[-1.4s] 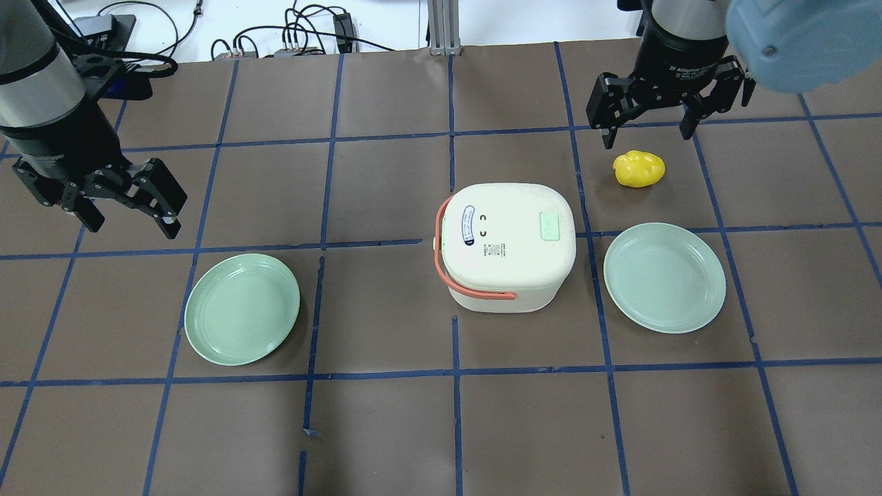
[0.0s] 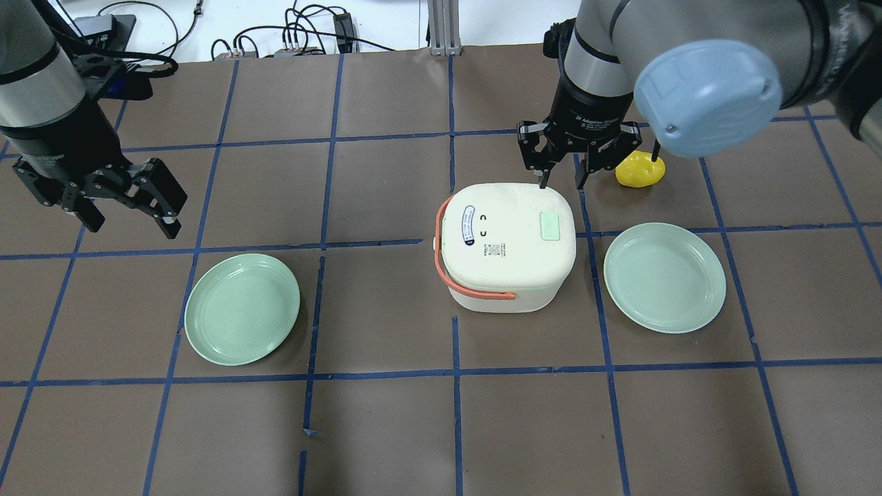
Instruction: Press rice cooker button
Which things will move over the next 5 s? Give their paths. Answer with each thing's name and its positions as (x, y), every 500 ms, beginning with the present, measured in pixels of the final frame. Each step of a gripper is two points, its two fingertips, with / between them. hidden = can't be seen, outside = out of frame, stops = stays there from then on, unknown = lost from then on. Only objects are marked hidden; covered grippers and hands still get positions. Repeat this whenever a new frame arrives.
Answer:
robot's right gripper: (541, 181)/(582, 181) (550, 191)/(553, 191) (550, 205)/(551, 205) (550, 207)/(551, 207) (552, 207)/(553, 207) (549, 220)/(550, 220) (550, 219)/(551, 219) (550, 214)/(553, 214) (546, 162)/(568, 165) (556, 113)/(627, 116) (580, 126)/(652, 127)

